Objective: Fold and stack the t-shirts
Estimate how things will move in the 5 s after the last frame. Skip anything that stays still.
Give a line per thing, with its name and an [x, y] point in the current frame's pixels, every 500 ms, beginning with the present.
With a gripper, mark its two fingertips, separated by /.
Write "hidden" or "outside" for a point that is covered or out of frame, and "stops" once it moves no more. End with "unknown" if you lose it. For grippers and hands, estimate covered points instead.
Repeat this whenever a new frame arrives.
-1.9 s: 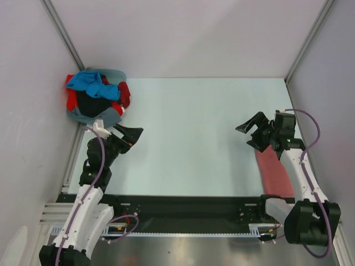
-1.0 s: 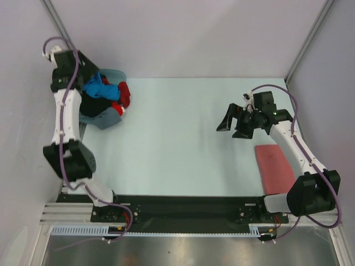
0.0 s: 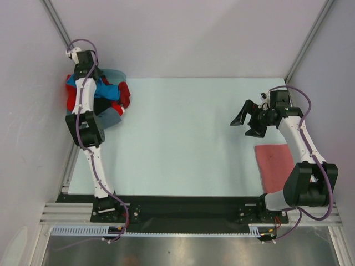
blue t-shirt: [93, 85] [151, 81] [190, 120] [195, 135] [196, 135] [175, 146] [176, 146] [178, 145] stops
robot's left gripper: [97, 74]/[97, 74] [127, 34]/[128, 34] [126, 136]/[141, 132] [159, 141]/[169, 140] [150, 134]/[159, 133] [114, 134]/[125, 128] [186, 145]/[196, 147] [185, 152]/[196, 156] [183, 155]/[192, 159] [184, 159]/[184, 159] [178, 146]/[178, 146]
robot's right gripper: [231, 124]/[245, 133] [216, 127]/[230, 133] [214, 134]/[228, 140] [214, 139]/[220, 141] [213, 130]/[213, 130] [181, 148]/[192, 148] [214, 142]/[220, 144] [217, 147]/[222, 148] [217, 146]/[222, 148] [217, 144]/[221, 145] [219, 143]/[219, 143]

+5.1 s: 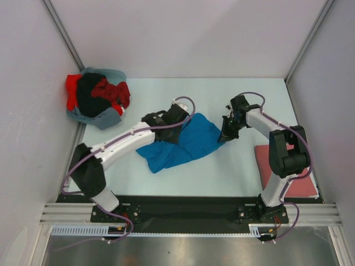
blue t-shirt: [180, 142] [178, 105] [176, 102] [173, 135] [173, 135] [173, 135] [173, 135] [173, 135] [173, 135] [174, 133] [184, 105]
robot's left gripper: [172, 138]/[172, 138] [115, 64]/[115, 64] [103, 138]/[118, 131] [125, 148]/[135, 144] [108, 148]/[117, 143] [107, 155]/[116, 149] [107, 157]/[112, 153] [112, 151]/[112, 151] [114, 150]/[114, 150] [115, 150]/[115, 150] [113, 91]/[113, 91]
robot's right gripper: [219, 142]/[219, 142] [250, 72]/[250, 72] [229, 150]/[239, 159] [224, 142]/[235, 150] [225, 146]/[235, 152] [225, 148]/[236, 154] [226, 147]/[237, 154] [228, 155]/[239, 161] [224, 160]/[230, 163] [228, 161]/[228, 161] [248, 89]/[248, 89]

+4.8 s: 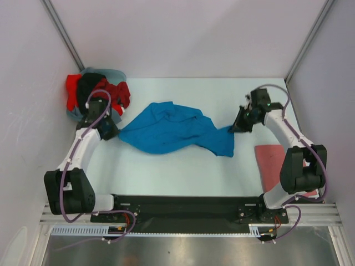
blue t-shirt: [176, 130] [194, 76] [201, 68] [198, 119] [193, 151] [192, 144] [193, 141] [193, 146] [193, 149] stops
robot's left gripper: [117, 135]/[117, 135] [110, 29]/[110, 29] [111, 37]/[111, 37] [59, 84]/[59, 84] [95, 89]/[95, 89] [128, 99]/[128, 99] [130, 92]/[130, 92] [135, 106]/[135, 106] [133, 114]/[133, 114] [132, 121]/[132, 121] [131, 124]/[131, 124]
robot's right gripper: [230, 132]/[230, 132] [270, 43]/[270, 43] [285, 38]/[285, 38] [314, 62]/[314, 62] [282, 68]/[282, 68] [245, 81]/[245, 81] [239, 85]/[239, 85] [239, 101]/[239, 101] [239, 115]/[239, 115] [241, 127]/[241, 127] [243, 133]/[243, 133]

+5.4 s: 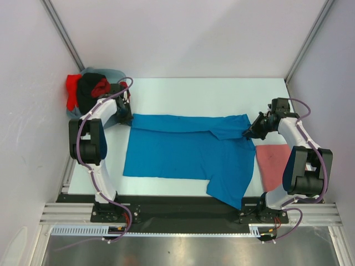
robot's left gripper: [131, 125]/[131, 125] [131, 131]/[131, 131] [130, 131]/[130, 131] [131, 131]/[131, 131] [131, 131]/[131, 131] [131, 130]/[131, 130] [130, 131]/[130, 131] [131, 131]/[131, 131] [131, 130]/[131, 130] [126, 127]/[134, 125] [141, 118]/[144, 118]
robot's right gripper: [244, 135]/[244, 135] [243, 137]/[243, 137] [244, 138]/[244, 138] [241, 143]/[241, 143] [239, 146]/[239, 146] [236, 147]/[236, 147] [235, 148]/[235, 148] [231, 155]/[231, 155] [230, 156]/[230, 156] [235, 137]/[244, 146] [244, 116]/[252, 121]

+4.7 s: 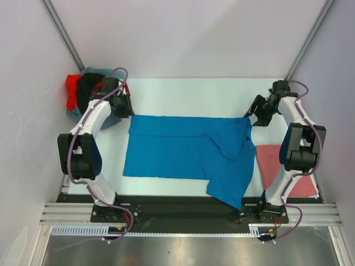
robot's left gripper: [130, 117]/[135, 115] [141, 121]/[142, 121] [140, 123]/[141, 123] [139, 125]/[139, 125] [135, 126]/[139, 125] [151, 131]/[155, 131] [158, 142]/[162, 142] [156, 143]/[160, 143] [155, 142]/[161, 142] [139, 138]/[146, 136] [136, 133]/[141, 131]
robot's right gripper: [244, 118]/[253, 125] [246, 117]/[251, 120] [245, 117]/[250, 120] [254, 122]/[254, 122] [254, 121]/[265, 126] [214, 144]/[224, 143] [223, 143]/[226, 142] [233, 118]/[242, 117] [226, 127]/[238, 128] [222, 134]/[232, 135] [222, 134]/[234, 136]

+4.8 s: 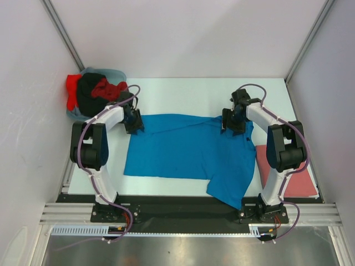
robot's left gripper: [137, 133]/[143, 131] [137, 133]/[141, 132] [140, 131]/[140, 131] [141, 130]/[141, 130] [141, 129]/[141, 129] [141, 129]/[141, 129] [141, 128]/[141, 128] [135, 121]/[135, 121] [130, 123]/[130, 123] [129, 128]/[129, 128] [129, 131]/[129, 131]
robot's right gripper: [222, 133]/[233, 135] [225, 135]/[235, 137] [229, 139]/[236, 142] [231, 136]/[236, 140] [228, 134]/[230, 137] [227, 134]/[230, 137] [233, 133]/[233, 133] [242, 133]/[242, 133] [250, 140]/[250, 140] [247, 148]/[247, 148] [246, 152]/[246, 152]

